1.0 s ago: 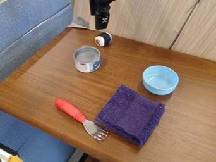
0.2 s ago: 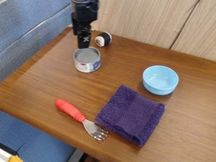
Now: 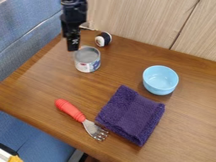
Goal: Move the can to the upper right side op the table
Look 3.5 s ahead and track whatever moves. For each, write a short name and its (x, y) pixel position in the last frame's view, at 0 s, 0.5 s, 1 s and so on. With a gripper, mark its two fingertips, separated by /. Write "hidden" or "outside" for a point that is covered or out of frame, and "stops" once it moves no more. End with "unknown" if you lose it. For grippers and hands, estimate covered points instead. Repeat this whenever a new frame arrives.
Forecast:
tin can: (87, 60) (87, 60) (88, 60) (110, 58) (126, 54) (141, 52) (150, 54) (154, 55)
black robot gripper: (73, 51)/(72, 48) (63, 63)/(62, 60) (72, 71)/(72, 68) (95, 68)/(94, 65) (111, 65)/(111, 63) (126, 64)/(125, 61) (134, 65)/(134, 62) (135, 54)/(135, 52)

